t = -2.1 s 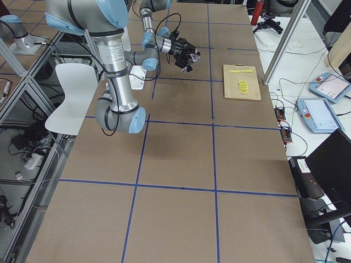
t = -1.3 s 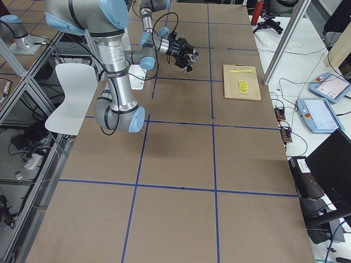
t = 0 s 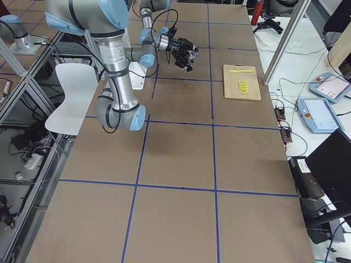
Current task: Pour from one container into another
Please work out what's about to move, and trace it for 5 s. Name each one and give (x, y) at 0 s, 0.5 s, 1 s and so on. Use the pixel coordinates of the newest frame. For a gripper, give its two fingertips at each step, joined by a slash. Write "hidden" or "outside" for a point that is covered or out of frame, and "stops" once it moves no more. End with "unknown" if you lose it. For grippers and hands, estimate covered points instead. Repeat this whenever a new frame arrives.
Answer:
small clear glass cup: (194, 53) (194, 50) (194, 48) (194, 45) (195, 53) (197, 62) (197, 73) (195, 87) (193, 100) (186, 110) (182, 115)
steel jigger: (186, 66) (187, 64) (188, 63) (188, 61) (194, 52) (201, 42) (207, 34) (212, 30) (216, 26) stops
robot's left gripper: (191, 71)/(189, 72) (191, 71)/(189, 72) (192, 70)/(190, 71) (192, 67)/(190, 68) (197, 57)/(196, 58) (206, 44)/(205, 45) (214, 37)/(213, 38) (220, 33)/(220, 34) (222, 28)/(221, 30) stops
robot's right gripper: (195, 55)/(198, 51) (194, 53)/(198, 50) (194, 48)/(197, 48) (195, 46)/(197, 47) (195, 47)/(197, 50) (197, 58)/(198, 62) (202, 72)/(203, 77) (202, 89)/(202, 94) (200, 103)/(199, 109) (190, 108)/(188, 114) (185, 115)/(184, 121)

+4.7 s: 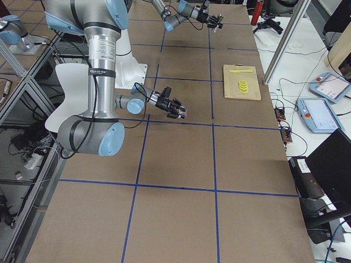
small clear glass cup: (182, 113) (181, 116) (180, 119) (180, 121) stops
steel jigger: (218, 24) (218, 24) (218, 24) (218, 24) (218, 24) (217, 24) (215, 22) (211, 17) (208, 12) (205, 15) (202, 18)
robot's left gripper: (222, 27)/(221, 29) (222, 27)/(221, 29) (222, 27)/(221, 29) (222, 27)/(221, 29) (222, 27)/(221, 29) (222, 28)/(221, 29) (218, 26)/(218, 27) (214, 17)/(214, 19) (211, 16)/(211, 17) (210, 17)/(210, 18) (207, 19)/(208, 20)
robot's right gripper: (187, 111)/(185, 117) (184, 118)/(183, 124) (184, 120)/(182, 126) (184, 118)/(181, 127) (182, 114)/(179, 124) (174, 115)/(171, 125) (171, 109)/(169, 120) (175, 104)/(171, 117) stops

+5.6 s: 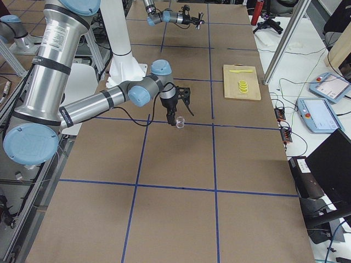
steel jigger: (200, 21) (198, 25) (196, 29) (195, 33) (195, 35) (194, 35) (194, 36) stops
robot's left gripper: (203, 23)/(203, 24) (201, 28)/(202, 29) (200, 33)/(200, 34) (199, 35)/(199, 36) (198, 36)/(198, 37) (198, 37)/(198, 38) stops

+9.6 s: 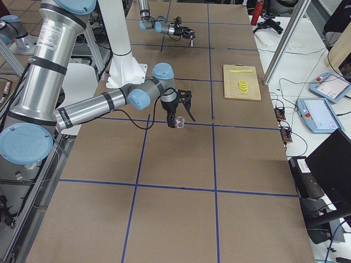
robot's left gripper: (193, 33)/(194, 38) (192, 34)/(192, 39) (190, 31)/(190, 36) (187, 31)/(187, 36) (184, 28)/(184, 33) (181, 23)/(179, 28) (181, 18)/(179, 23) (188, 11)/(185, 16) (198, 5)/(193, 11) (202, 1)/(196, 6) outside/(199, 1)
robot's right gripper: (174, 113)/(173, 127) (174, 114)/(173, 128) (174, 114)/(173, 128) (174, 115)/(173, 128) (174, 115)/(173, 128) (174, 115)/(174, 129) (175, 115)/(174, 128) (174, 113)/(174, 127) (175, 115)/(175, 129) (176, 127)/(177, 143) (177, 146)/(179, 163)

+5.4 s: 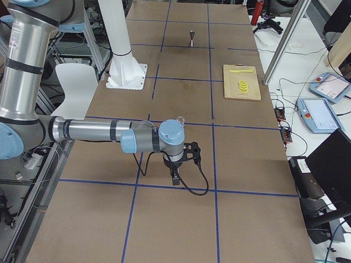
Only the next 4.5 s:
robot's right gripper: (173, 163)/(176, 181) (169, 167)/(170, 187) (169, 172)/(169, 192) (170, 171)/(170, 192) (173, 169)/(171, 189) (176, 165)/(173, 185) (178, 163)/(175, 183) stops

